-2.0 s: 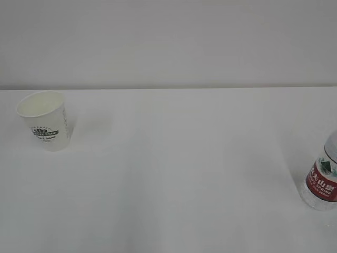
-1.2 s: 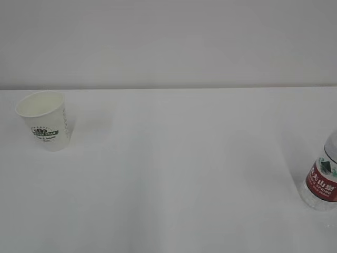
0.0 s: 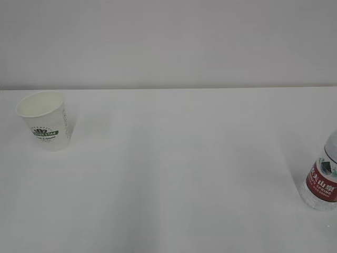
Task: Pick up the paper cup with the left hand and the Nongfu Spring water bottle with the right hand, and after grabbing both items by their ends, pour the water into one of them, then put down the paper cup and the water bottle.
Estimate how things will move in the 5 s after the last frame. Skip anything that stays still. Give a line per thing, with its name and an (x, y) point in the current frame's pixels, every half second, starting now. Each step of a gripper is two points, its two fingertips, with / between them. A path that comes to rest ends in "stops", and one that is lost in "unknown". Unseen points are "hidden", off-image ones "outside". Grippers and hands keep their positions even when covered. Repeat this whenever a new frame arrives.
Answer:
robot's left gripper: outside outside outside outside outside outside/(10, 74) outside/(7, 66) outside/(13, 74) outside/(16, 77) outside/(16, 82) outside/(16, 82)
robot's right gripper: outside outside outside outside outside outside outside outside outside (329, 165)/outside (316, 176)/outside

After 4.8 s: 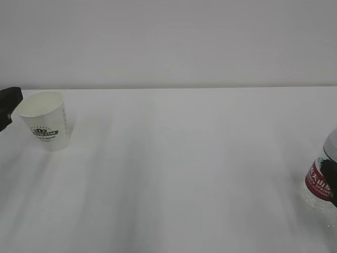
clear water bottle with red label: (329, 166) (327, 163) (324, 159) (317, 147) (317, 147) (317, 147) (318, 147) (318, 147) (318, 147) (319, 145) (323, 140)
robot's left gripper: outside/(16, 82) outside/(16, 82) outside/(16, 82) outside/(16, 81) outside/(14, 72) stops
robot's right gripper: (322, 166)/outside (312, 190)/outside (306, 173)/outside (297, 165)/(329, 167) (293, 153)/(328, 154) (292, 148)/(326, 149) (300, 148)/(318, 149) (299, 148)/(318, 149) (299, 148)/(320, 149) (300, 148)/(322, 149) (305, 137)/(328, 137)

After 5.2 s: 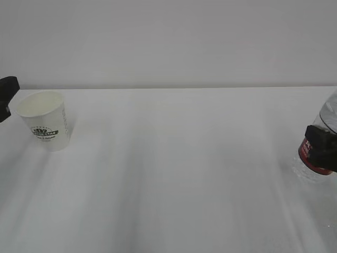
white paper cup: (46, 121) (46, 121) (46, 121) (46, 121) (46, 121) (46, 121) (48, 118) (52, 116) (59, 108) (58, 109) (56, 112)
robot's left gripper: outside/(12, 72) outside/(11, 71) outside/(28, 89) (9, 96)/(43, 95) (24, 120)/(56, 120) (23, 127)/(55, 125) (34, 127)/(64, 126) (42, 127)/(71, 125) (48, 115)/(76, 113) (50, 117)/(78, 115) (49, 122)/(76, 120)
robot's right gripper: (308, 132)/(332, 132) (314, 128)/outside stops

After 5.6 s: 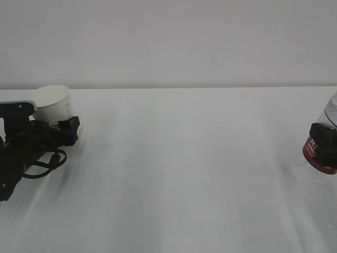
white paper cup: (53, 114) (52, 109) (53, 108) (66, 107) (98, 112) (131, 118) (169, 124) (199, 132) (218, 145) (236, 161) (245, 171)
clear water bottle with red label: (329, 135) (329, 135) (329, 135) (329, 135) (329, 135) (329, 135) (329, 135) (330, 135) (334, 136) (336, 139) (336, 136)
robot's left gripper: (49, 119)/(75, 117) (48, 114)/(74, 112) (50, 114)/(73, 112) (59, 106)/(81, 107) (99, 117)/(117, 124) (137, 115)/(153, 126) (171, 123)/(187, 137) (207, 131)/(225, 150) (220, 143)/(238, 163) (239, 160)/(258, 184) (247, 168)/(267, 194)
robot's right gripper: (313, 128)/outside (313, 128)/outside (313, 128)/outside (313, 128)/outside (313, 128)/outside (313, 128)/outside (313, 129)/outside (313, 128)/outside (319, 126)/outside (323, 133)/outside (326, 134)/outside

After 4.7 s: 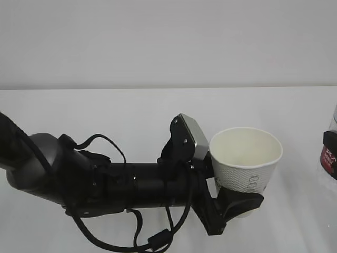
white paper cup: (244, 169) (246, 172) (247, 176) (249, 171) (261, 178) (267, 176) (270, 174) (270, 174) (271, 172) (272, 175) (272, 178)
clear water bottle with red label: (336, 140) (336, 134) (336, 127) (336, 126) (336, 127) (336, 130) (336, 132) (336, 132) (336, 132) (336, 125) (336, 119)
robot's left gripper: (246, 166)/(265, 192) (250, 174)/(269, 202) (249, 173)/(268, 201) (248, 170)/(268, 196) (260, 176)/(280, 203) (271, 171)/(292, 199) (271, 172)/(292, 199) (271, 172)/(292, 199) (273, 170)/(294, 198) (274, 169)/(295, 197) (273, 175)/(293, 204)
robot's right gripper: (326, 133)/outside (326, 132)/outside (327, 123)/outside (328, 125)/outside (327, 125)/outside (328, 125)/outside (329, 123)/outside (329, 122)/outside (329, 122)/outside (330, 122)/outside (331, 116)/outside

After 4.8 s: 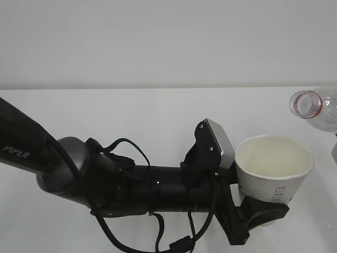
clear water bottle with red label: (336, 120) (336, 116) (336, 113) (336, 109) (336, 102) (336, 100) stops
robot's right gripper: (332, 115)/outside (332, 115)/outside (333, 113)/outside (334, 107)/outside outside outside outside outside outside stops

